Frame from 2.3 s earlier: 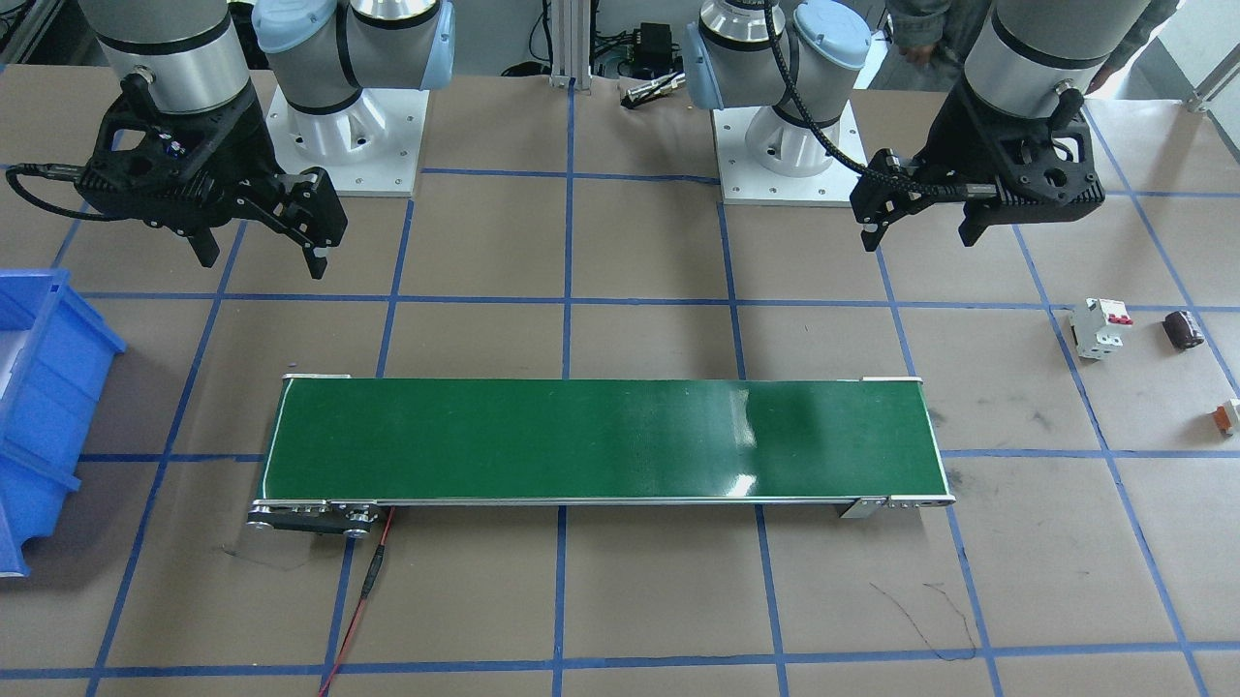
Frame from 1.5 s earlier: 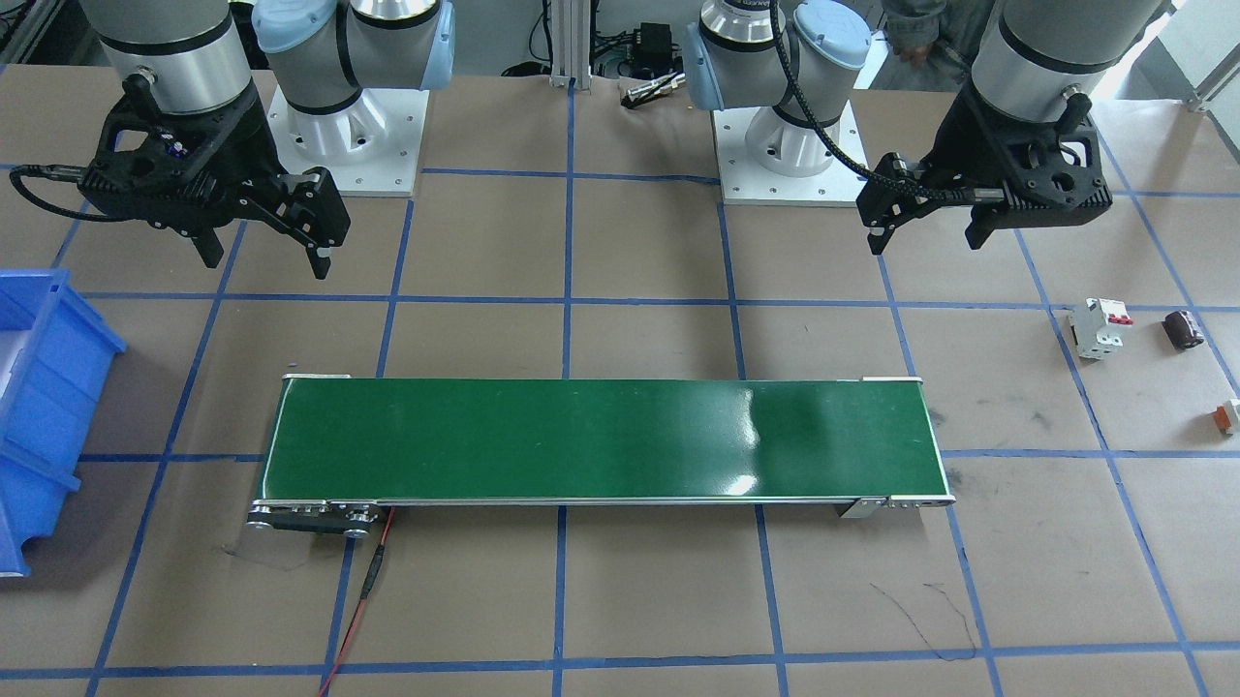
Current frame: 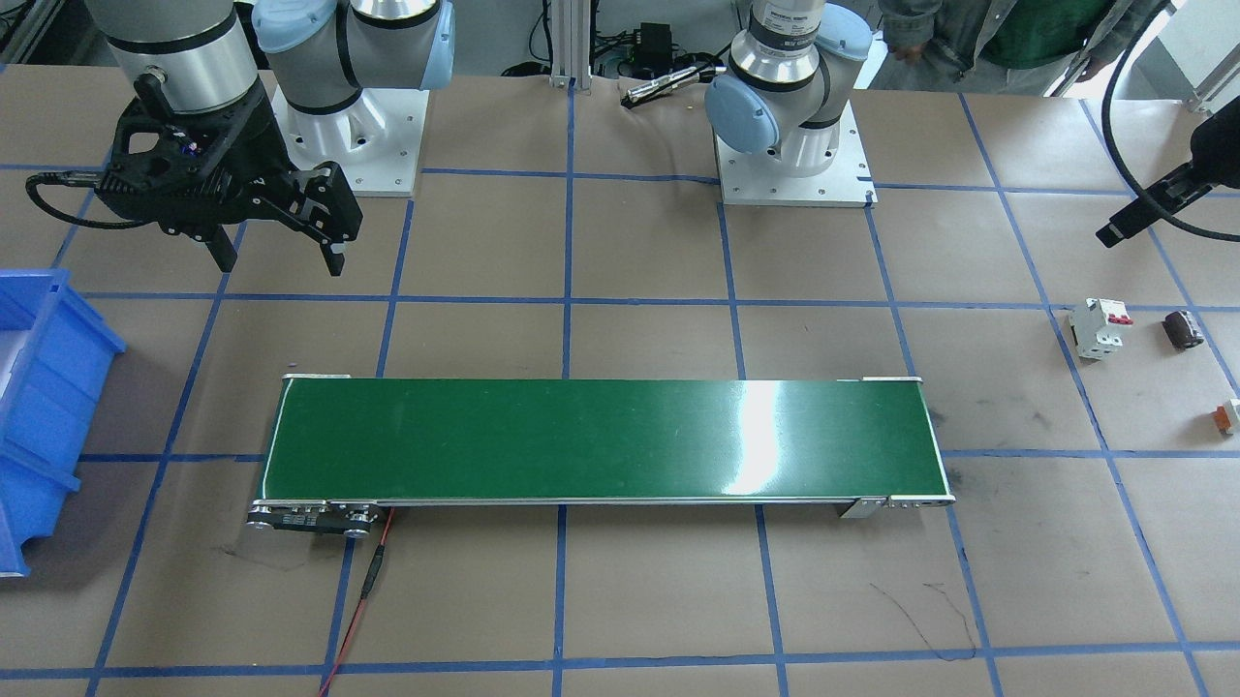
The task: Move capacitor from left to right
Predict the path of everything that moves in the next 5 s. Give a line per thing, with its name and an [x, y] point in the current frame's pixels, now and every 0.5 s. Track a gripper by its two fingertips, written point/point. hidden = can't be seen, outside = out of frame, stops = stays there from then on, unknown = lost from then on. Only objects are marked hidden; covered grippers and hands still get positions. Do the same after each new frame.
robot's left gripper: [1158, 206]/[1105, 240] [1212, 214]/[1150, 236] outside/[1209, 271] outside/[1234, 298] outside/[1209, 313] outside/[1186, 295] [1228, 298]/[1165, 298] [1231, 327]/[1168, 324] [1225, 336]/[1164, 333] [1221, 319]/[1165, 317] [1217, 313]/[1167, 311]

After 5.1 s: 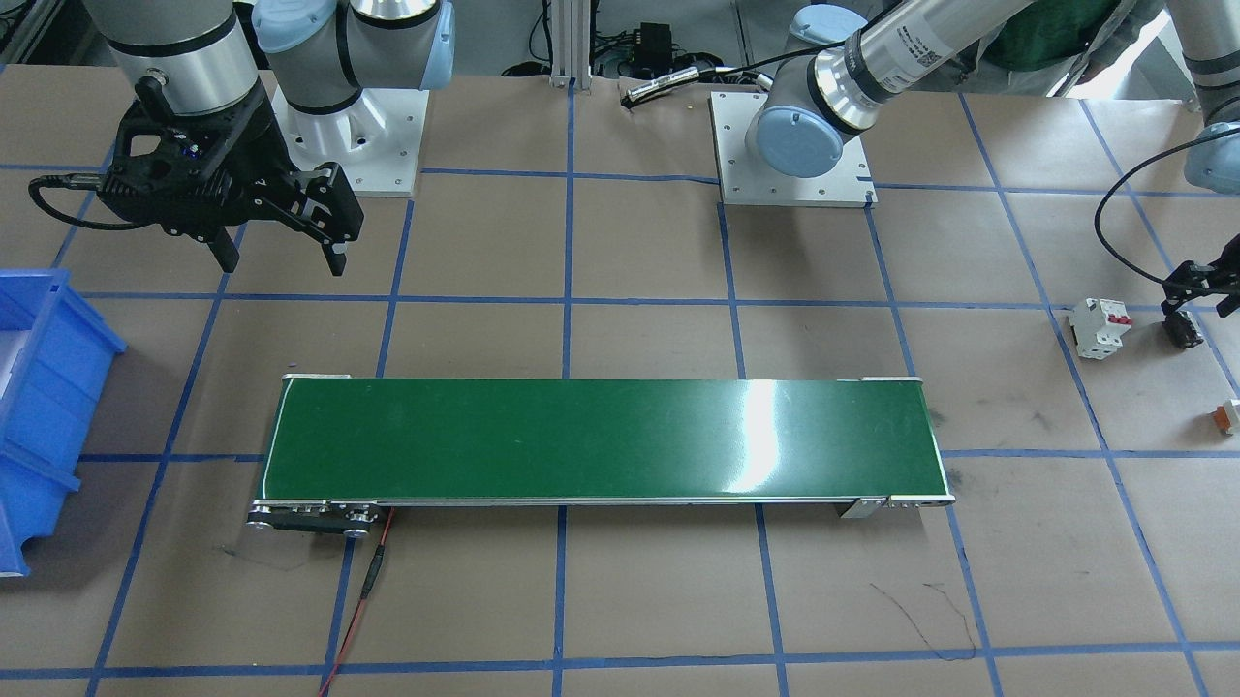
dark cylindrical capacitor: [1182, 331] [1182, 331] [1182, 331] [1182, 331] [1189, 331] [1202, 332] [1215, 333] [1156, 338] [1046, 347] [956, 366] [901, 405]
robot's left gripper: [1217, 313]/[1166, 311] [1216, 317]/[1164, 316] [1212, 326]/[1164, 328] [1201, 331]/[1160, 332] [1188, 332]/[1168, 333] [1223, 322]/[1201, 324] outside/[1228, 324] [1158, 338]/[1129, 340] [1023, 340]/[995, 341] [958, 358]/[933, 363] [891, 395]/[866, 397]

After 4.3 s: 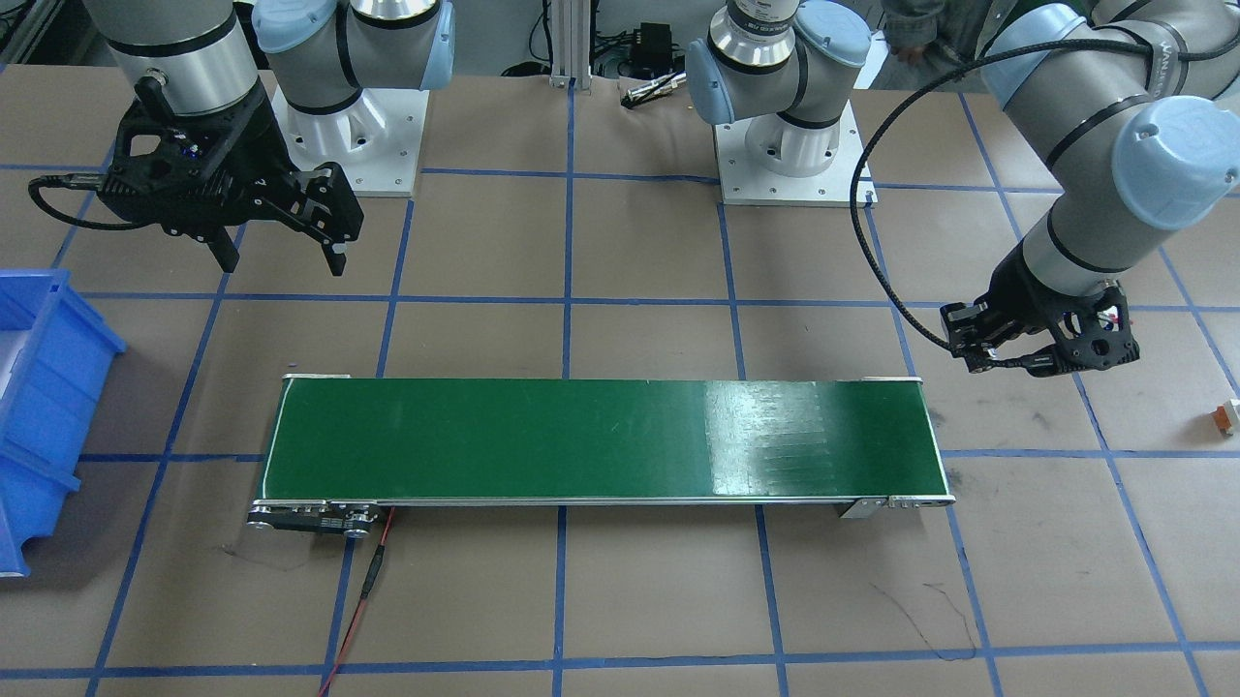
dark cylindrical capacitor: [976, 352] [922, 391] [868, 428] [864, 435] [859, 442] [821, 444] [775, 445] [742, 445] [720, 445] [690, 445] [656, 445]
robot's left gripper: [983, 345]/[956, 350] [911, 379]/[886, 383] [873, 422]/[847, 424] [871, 437]/[846, 437] [870, 438]/[845, 439] [897, 440]/[830, 442] [917, 419]/[838, 420] [953, 374]/[868, 379] [954, 311]/[869, 317] [938, 292]/[854, 297] [913, 278]/[832, 280]
robot's right gripper: [336, 270]/[237, 266] [336, 270]/[237, 266] [336, 270]/[237, 266] [336, 270]/[237, 266] [336, 270]/[237, 266] [336, 270]/[237, 266] [334, 270]/[234, 266] [333, 276]/[232, 278] [340, 293]/[242, 301] [336, 318]/[246, 332] [357, 363]/[274, 379]

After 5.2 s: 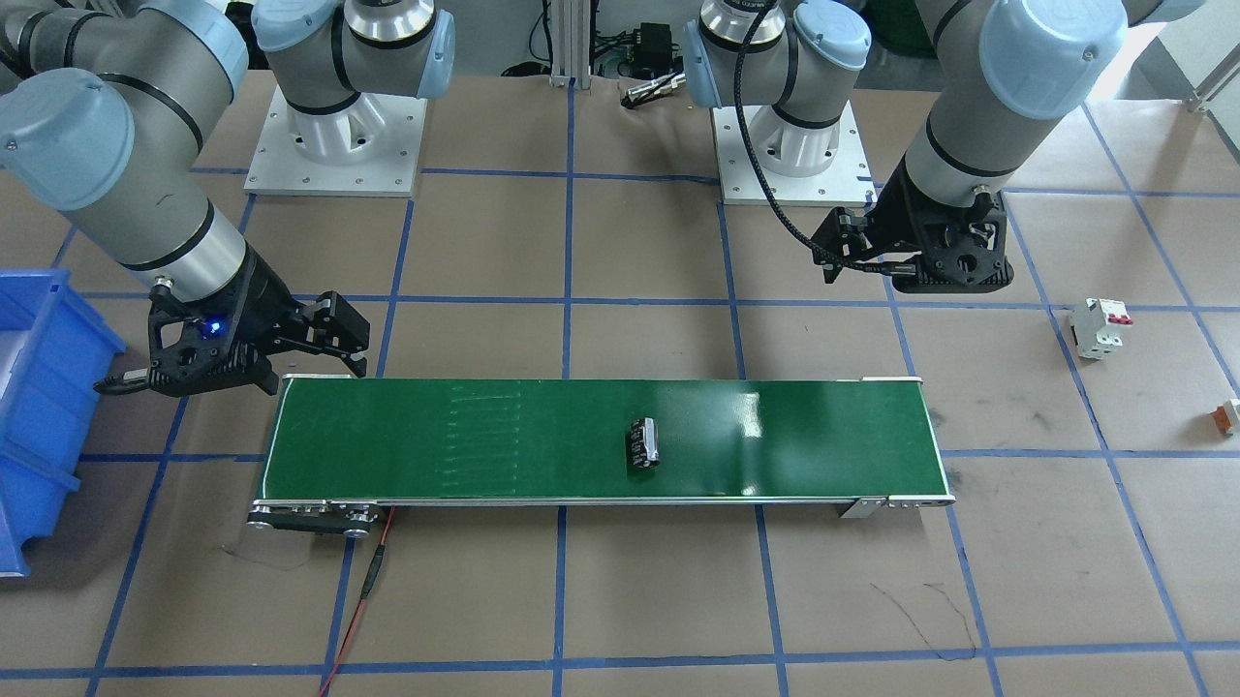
dark cylindrical capacitor: [643, 445] [616, 443] [582, 443] [549, 443] [516, 443] [484, 443] [453, 443] [420, 443] [388, 444] [358, 447] [267, 431]
robot's left gripper: [911, 276]/[830, 277] [876, 265]/[798, 260] stops
robot's right gripper: [360, 369]/[277, 384] [361, 386]/[280, 401] [372, 394]/[293, 410] [379, 396]/[304, 413] [383, 414]/[310, 430] [396, 421]/[326, 437] [400, 422]/[333, 438] [400, 424]/[336, 439] [401, 426]/[338, 441] [391, 434]/[342, 444] [367, 440]/[341, 444]

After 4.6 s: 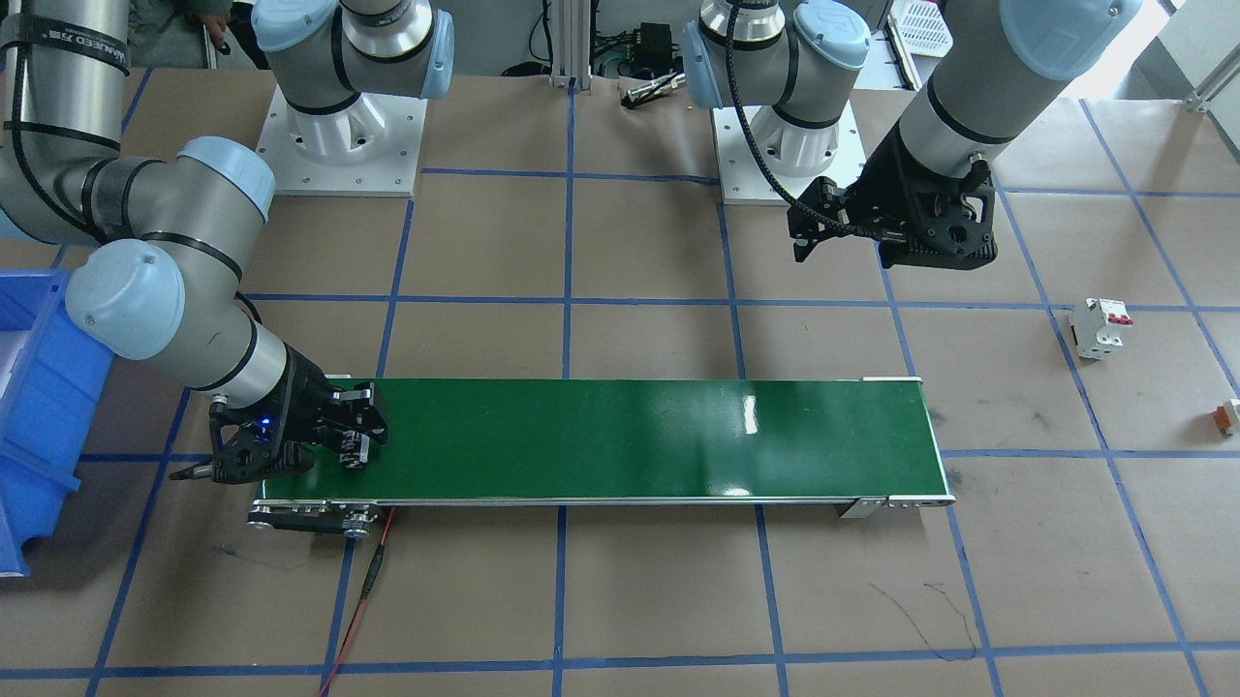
dark cylindrical capacitor: [355, 447] [254, 429] [153, 410] [81, 397] hidden hidden hidden hidden hidden hidden hidden
robot's right gripper: [388, 434]/[339, 444] [362, 440]/[337, 445] [248, 423]/[217, 424] [52, 373]/[14, 372] outside outside outside outside outside outside outside

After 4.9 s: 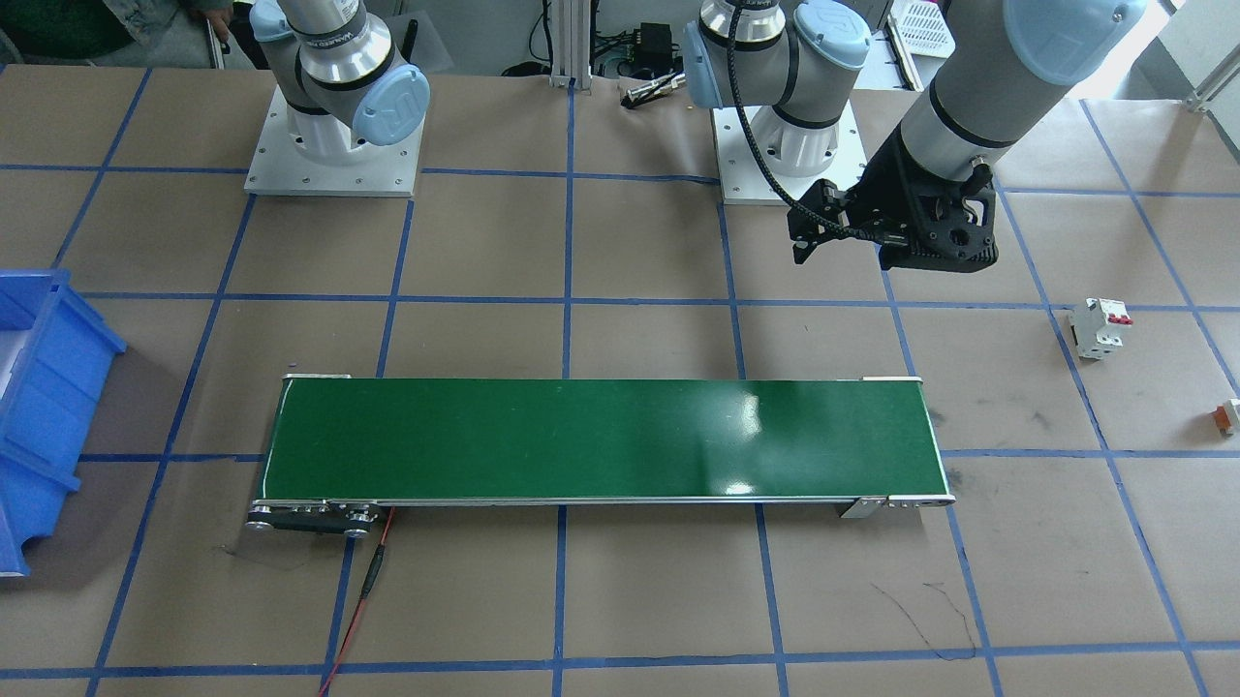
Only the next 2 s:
robot's right gripper: outside outside [136, 304]/[35, 299] [297, 298]/[199, 292] [320, 295]/[223, 286]

